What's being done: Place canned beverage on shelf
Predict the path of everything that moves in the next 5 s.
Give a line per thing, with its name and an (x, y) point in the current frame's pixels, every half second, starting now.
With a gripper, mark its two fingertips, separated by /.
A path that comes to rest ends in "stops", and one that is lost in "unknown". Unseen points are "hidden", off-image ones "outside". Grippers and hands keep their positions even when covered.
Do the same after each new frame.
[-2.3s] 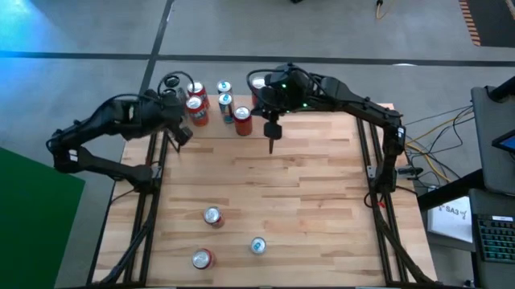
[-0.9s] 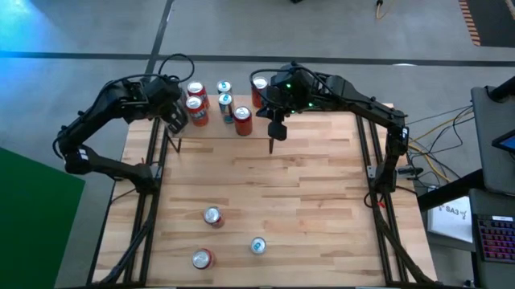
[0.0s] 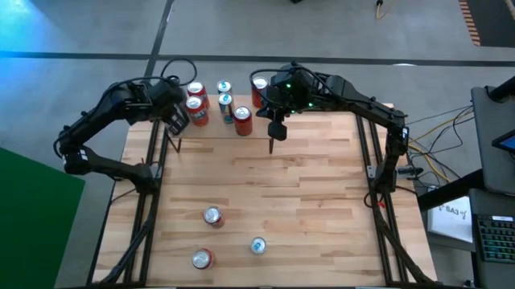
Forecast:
robot's left gripper: (171, 108)/(171, 108) (170, 109)/(170, 109) (170, 112)/(170, 112) (170, 112)/(170, 112) (168, 106)/(168, 106) (178, 111)/(178, 111) (199, 139)/(199, 139) (205, 176)/(205, 176) (217, 206)/(217, 206) (221, 222)/(221, 222) (225, 227)/(225, 227)
robot's right gripper: (257, 116)/(257, 115) (257, 116)/(257, 116) (257, 116)/(257, 116) (257, 116)/(257, 116) (257, 116)/(257, 116) (256, 132)/(256, 132) (261, 165)/(261, 165) (269, 200)/(269, 200) (276, 229)/(276, 229) (273, 246)/(273, 246) (265, 246)/(265, 245)

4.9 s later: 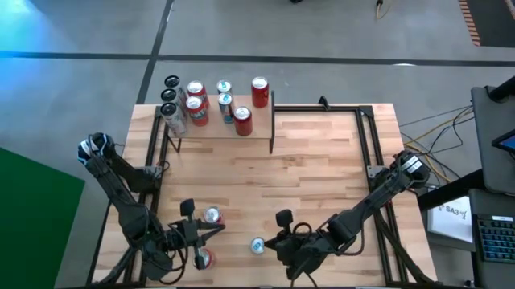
slim blue and silver can: (258, 246) (258, 246) (258, 246) (258, 246) (258, 246) (258, 244) (258, 234) (257, 213) (249, 191) (249, 186) (248, 187)
robot's left gripper: (225, 226)/(225, 226) (225, 226)/(225, 226) (225, 226)/(225, 226) (225, 227)/(225, 227) (225, 227)/(225, 227) (225, 225)/(225, 225) (212, 202)/(212, 202) (218, 213)/(218, 213) (229, 196)/(229, 200) (233, 179)/(234, 196) (238, 176)/(240, 193)
robot's right gripper: (265, 245)/(265, 245) (267, 256)/(264, 242) (262, 256)/(258, 232) (257, 257)/(255, 233) (256, 255)/(254, 236) (256, 251)/(255, 238) (258, 241)/(256, 226) (260, 220)/(257, 205) (255, 199)/(251, 185) (254, 193)/(250, 179) (254, 193)/(249, 180)

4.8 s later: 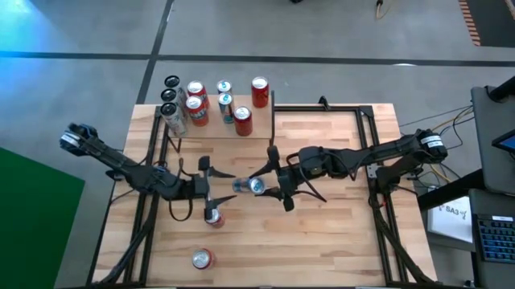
slim blue and silver can: (249, 185) (248, 189) (249, 191) (246, 179) (243, 169) (238, 161) (237, 158) (238, 154) (240, 145) (232, 139) (230, 151)
robot's left gripper: (236, 177)/(237, 195) (243, 180)/(243, 197) (246, 183)/(246, 197) (245, 178)/(246, 191) (233, 160)/(239, 172) (229, 155)/(236, 166) (231, 156)/(238, 167) (228, 153)/(238, 167) (212, 146)/(222, 162) (192, 132)/(202, 148) (204, 166)/(204, 186)
robot's right gripper: (254, 193)/(249, 179) (254, 195)/(249, 181) (254, 198)/(248, 184) (253, 197)/(247, 178) (251, 175)/(251, 154) (248, 167)/(251, 148) (236, 163)/(241, 145) (237, 157)/(241, 145) (237, 149)/(240, 136) (231, 136)/(232, 123) (231, 162)/(225, 151)

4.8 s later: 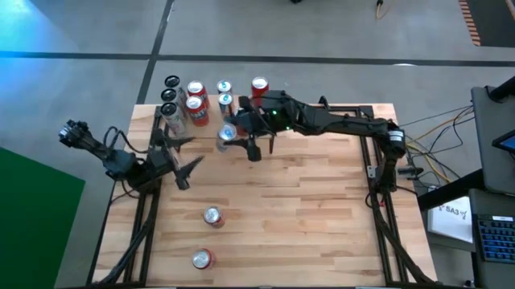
slim blue and silver can: (226, 137) (236, 173) (237, 185) (238, 186) (240, 188) (242, 194) (245, 199) (248, 204) (252, 203) (255, 203) (257, 204)
robot's left gripper: (195, 138)/(203, 155) (214, 171)/(214, 190) (230, 175)/(231, 194) (237, 176)/(240, 195) (238, 179)/(241, 193) (230, 173)/(234, 201) (229, 175)/(232, 202) (233, 179)/(235, 206) (241, 187)/(243, 213) stops
robot's right gripper: (223, 142)/(221, 129) (238, 180)/(230, 170) (239, 192)/(230, 182) (241, 194)/(232, 184) (241, 197)/(232, 186) (245, 205)/(237, 195) (248, 214)/(240, 205) (248, 209)/(242, 199) (248, 209)/(243, 197) (254, 211)/(248, 198) (254, 211)/(248, 195)

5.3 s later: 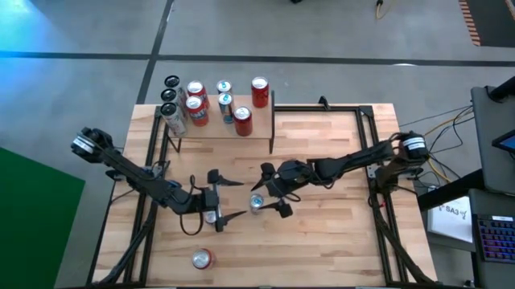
slim blue and silver can: (257, 204) (257, 204) (257, 204) (257, 204) (253, 195) (249, 185) (233, 163) (224, 137) (224, 127) stops
robot's left gripper: (244, 185)/(247, 210) (257, 188)/(258, 212) (261, 189)/(263, 212) (262, 188)/(265, 210) (262, 191)/(264, 207) (260, 183)/(263, 196) (233, 149)/(240, 161) (220, 119)/(230, 130) (220, 110)/(230, 120) stops
robot's right gripper: (257, 208)/(251, 192) (270, 209)/(263, 192) (273, 216)/(265, 199) stops

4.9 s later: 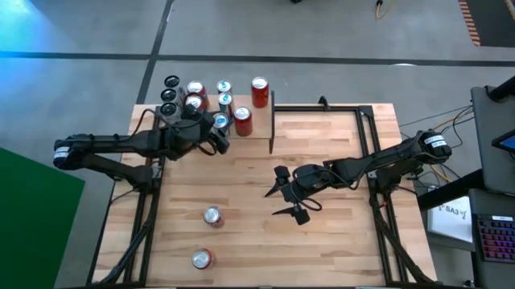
robot's left gripper: (220, 111)/(230, 121) (218, 110)/(227, 119) (219, 108)/(229, 117) (219, 106)/(229, 114) (221, 106)/(231, 115) (220, 104)/(232, 113) (218, 102)/(229, 113) (210, 129)/(212, 132) (212, 122)/(212, 122) (217, 123)/(217, 123) (216, 131)/(216, 131)

